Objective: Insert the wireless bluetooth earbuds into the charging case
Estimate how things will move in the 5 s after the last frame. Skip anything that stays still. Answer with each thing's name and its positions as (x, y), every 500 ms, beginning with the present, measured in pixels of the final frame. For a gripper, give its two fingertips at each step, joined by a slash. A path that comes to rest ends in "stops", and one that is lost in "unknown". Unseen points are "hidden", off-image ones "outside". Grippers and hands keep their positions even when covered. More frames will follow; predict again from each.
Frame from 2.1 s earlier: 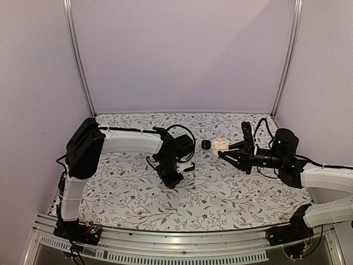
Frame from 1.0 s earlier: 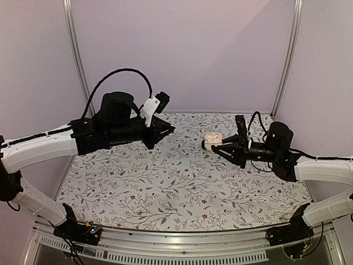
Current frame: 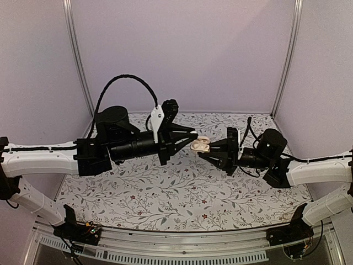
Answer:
white earbud: (194, 133) (197, 136) (202, 140) (204, 139) (205, 137) (207, 136) stops
robot's left gripper: (195, 132)/(197, 135) (199, 138)/(200, 141) (204, 140)/(205, 143) (206, 136)/(207, 139) (206, 137)/(208, 139) (208, 134)/(210, 137) (208, 136)/(210, 139) (207, 135)/(208, 138) (210, 135)/(211, 138) (208, 135)/(210, 139) (206, 133)/(209, 138)

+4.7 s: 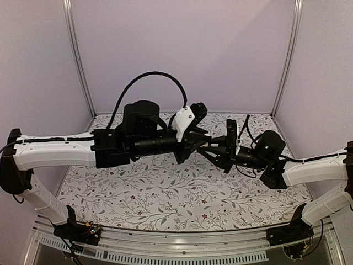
pale pink charging case: (202, 140) (202, 139) (202, 139) (205, 134) (212, 136) (216, 140) (219, 143) (221, 142) stops
white earbud: (208, 135) (206, 135) hidden (206, 134) (210, 137) (214, 141) (217, 143) (218, 143) stops
robot's left gripper: (207, 134)/(210, 138) (204, 131)/(208, 137) (202, 130)/(208, 139) (195, 124)/(203, 135) (160, 146)/(168, 154) (155, 189)/(161, 194) (154, 187)/(160, 195) (155, 180)/(161, 190) (157, 170)/(163, 178) (161, 169)/(166, 174) (159, 177)/(163, 179)
robot's right gripper: (198, 149)/(199, 144) (198, 148)/(199, 143) (198, 148)/(199, 143) (198, 146)/(200, 141) (213, 145)/(215, 142) (216, 148)/(218, 144) (219, 150)/(221, 146) (220, 149)/(222, 146) stops

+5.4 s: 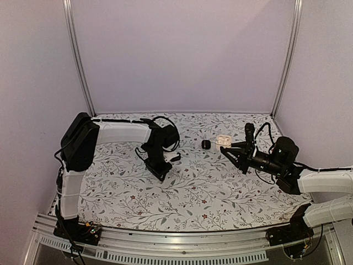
pale pink charging case: (223, 142) (223, 143) (222, 144) (222, 144) (222, 144) (222, 144) (222, 144) (222, 143) (223, 143) (227, 140) (230, 137)
white earbud: (221, 143) (220, 144) (220, 144) (220, 144) (220, 144) (220, 144) (220, 144) (220, 144) (221, 143) (225, 140) (228, 138)
robot's left gripper: (160, 179)/(162, 180) (158, 196)/(159, 198) (152, 200)/(156, 205) (151, 198)/(156, 204) (151, 200)/(154, 204) (150, 200)/(154, 205) (150, 203)/(152, 205) (156, 193)/(158, 195) (166, 192)/(167, 195) (173, 199)/(173, 201) (188, 209)/(187, 212)
robot's right gripper: (222, 149)/(225, 146) (221, 151)/(223, 148) (222, 151)/(224, 147) (222, 150)/(224, 147) (222, 150)/(224, 147) (222, 150)/(224, 147) (222, 150)/(224, 147) (222, 150)/(224, 147) (222, 150)/(224, 146) (224, 148)/(226, 145) (229, 144)/(231, 140)

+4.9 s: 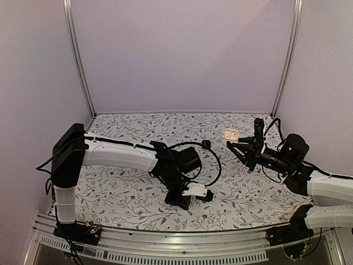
pale pink charging case: (230, 137) (230, 138) (231, 138) (237, 132) (243, 128) stops
white earbud: (228, 137) (228, 138) (228, 138) (235, 133) (240, 129) stops
robot's left gripper: (187, 207)/(187, 209) (187, 211)/(186, 214) (190, 203)/(185, 216) (187, 171)/(194, 195) (184, 191)/(194, 209) (183, 207)/(187, 215) (186, 211)/(188, 214) (171, 217)/(172, 219) (160, 219)/(163, 223) stops
robot's right gripper: (229, 144)/(231, 140) (229, 145)/(231, 141) (229, 145)/(231, 142) (236, 139)/(239, 135) (241, 135)/(243, 132) stops

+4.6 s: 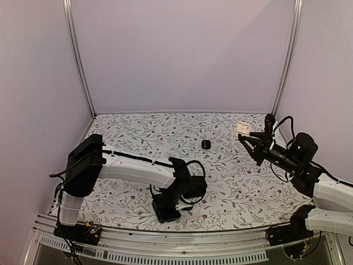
pale pink charging case: (242, 130) (241, 131) (237, 132) (225, 139) (216, 146) (215, 147) (215, 146) (216, 144) (217, 142) stops
white earbud: (240, 130) (239, 131) (234, 133) (222, 139) hidden hidden hidden hidden hidden hidden hidden
white earbud: hidden hidden hidden (199, 123) (211, 130) (221, 137) (221, 138) (222, 137) (222, 136) hidden hidden
robot's left gripper: (160, 219)/(162, 223) (161, 219)/(162, 222) (174, 192)/(175, 194) (187, 129)/(189, 131) (219, 132)/(220, 135) (223, 135)/(225, 138) (220, 138)/(222, 141) (221, 138)/(223, 141) (222, 136)/(224, 139) (220, 135)/(223, 140) (220, 133)/(225, 141)
robot's right gripper: (240, 137)/(243, 134) (240, 138)/(243, 134) (236, 141)/(238, 138) (226, 142)/(227, 139) (215, 155)/(216, 150) (213, 155)/(213, 150) (213, 154)/(213, 149) (214, 152)/(214, 147) stops

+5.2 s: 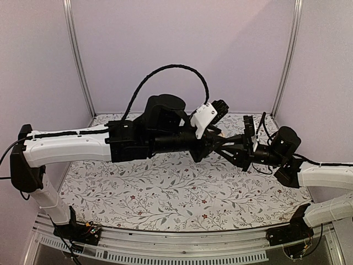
pale pink charging case: (218, 141) (217, 141) (215, 142) (214, 143) (213, 145) (212, 146) (211, 147) (210, 148) (209, 150) (208, 152) (206, 155)
white earbud: hidden hidden (218, 141) (217, 143) (217, 145) (216, 147) (215, 147) (215, 149) (214, 150) (212, 153) (210, 156)
robot's left gripper: (220, 133)/(226, 141) (220, 130)/(226, 139) (208, 126)/(213, 138) (206, 136)/(209, 148) (208, 141)/(211, 152) (209, 142)/(212, 151) (210, 143)/(212, 150) (210, 144)/(212, 151) (210, 146)/(211, 150) (208, 150)/(209, 153) (207, 156)/(207, 159)
robot's right gripper: (215, 149)/(215, 144) (214, 149)/(214, 144) (214, 150)/(214, 145) (214, 152)/(214, 147) (212, 155)/(212, 150) (211, 155)/(211, 150) (211, 156)/(210, 151) (210, 157)/(210, 152) (210, 158)/(209, 153) (208, 161)/(208, 156) (207, 165)/(207, 160)

